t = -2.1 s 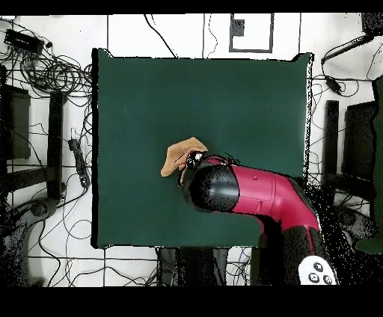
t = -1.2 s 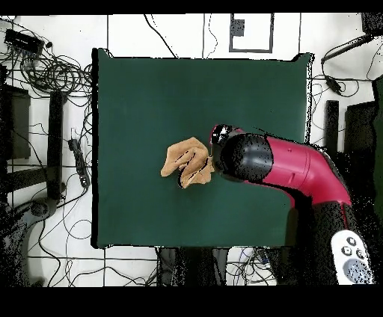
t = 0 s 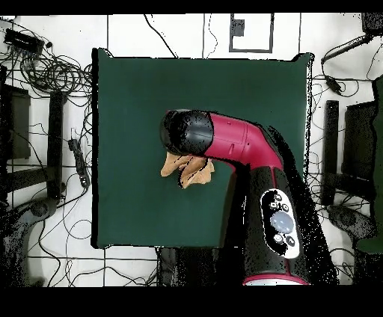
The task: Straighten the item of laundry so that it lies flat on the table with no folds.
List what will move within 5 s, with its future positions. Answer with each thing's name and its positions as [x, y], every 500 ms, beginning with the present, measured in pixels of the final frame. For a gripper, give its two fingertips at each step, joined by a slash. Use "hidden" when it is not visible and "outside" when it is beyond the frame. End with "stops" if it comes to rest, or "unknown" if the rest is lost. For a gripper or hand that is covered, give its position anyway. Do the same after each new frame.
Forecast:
tan towel: [189, 162] [189, 162] [189, 162] [189, 162] [189, 162] [188, 162] [185, 159] [180, 153] stops
gripper: [181, 121]/[194, 125] [208, 139]/[221, 144] [211, 151]/[223, 159] [194, 157]/[205, 165] [205, 157]/[215, 166] [208, 158]/[217, 166] [199, 161]/[207, 169] [177, 161]/[185, 170] [169, 161]/[177, 170] [174, 167]/[182, 177] [176, 170]/[184, 180]

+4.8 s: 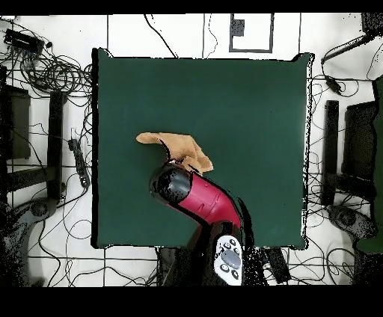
tan towel: [181, 155] [181, 155] [180, 156] [178, 157] [172, 158] [166, 166] [159, 171] [149, 175] [142, 178] [136, 183] [135, 184]
gripper: [177, 169]/[184, 179] [175, 170]/[182, 180] [177, 179]/[177, 179] [168, 179]/[168, 179] [147, 187]/[147, 187] [136, 199]/[136, 199] [132, 201]/[132, 201] [118, 205]/[118, 205] [113, 204]/[113, 204] [111, 199]/[113, 212] [110, 199]/[112, 212]

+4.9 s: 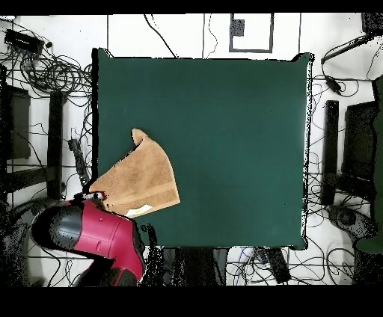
gripper: [108, 199]/[111, 213] [136, 190]/[137, 204] [182, 164]/[181, 177] [168, 150]/[166, 162] [172, 146]/[168, 157] [198, 143]/[193, 153] [191, 139]/[187, 150] [178, 139]/[174, 150] [179, 137]/[174, 147] [175, 135]/[170, 146] [170, 136]/[165, 146]

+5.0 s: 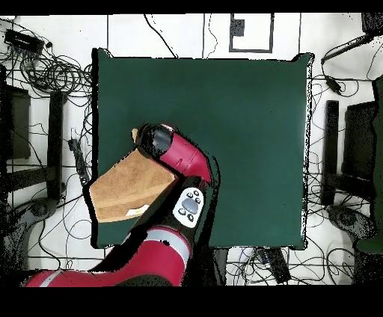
gripper: [170, 136]/[165, 146] [167, 134]/[162, 145] [162, 133]/[157, 143] [154, 131]/[149, 141] [150, 137]/[144, 147] [147, 144]/[147, 144] [152, 146]/[152, 146] [168, 154]/[168, 154] [178, 151]/[178, 151] [181, 147]/[177, 158] [186, 147]/[181, 158]

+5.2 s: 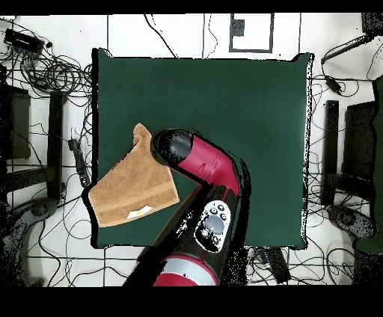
gripper: [187, 145]/[182, 157] [180, 138]/[176, 150] [178, 139]/[174, 151] [190, 139]/[186, 152] [198, 121]/[194, 134] [192, 103]/[189, 117] [211, 90]/[208, 104] [213, 94]/[209, 107] [202, 97]/[199, 110] [199, 100]/[197, 112] [196, 100]/[194, 113]

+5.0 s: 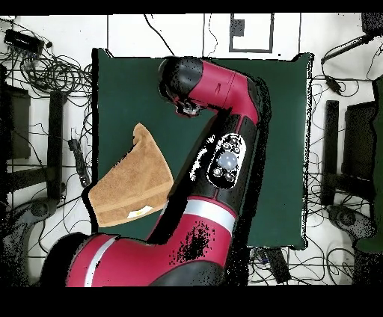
gripper: [196, 100]/[194, 113] [197, 95]/[195, 109] [184, 80]/[181, 94] [182, 72]/[178, 87] [184, 66]/[180, 81] [184, 67]/[180, 81] [185, 73]/[181, 87] [185, 79]/[181, 92] [185, 81]/[181, 94] [187, 77]/[183, 91] [187, 75]/[183, 88]

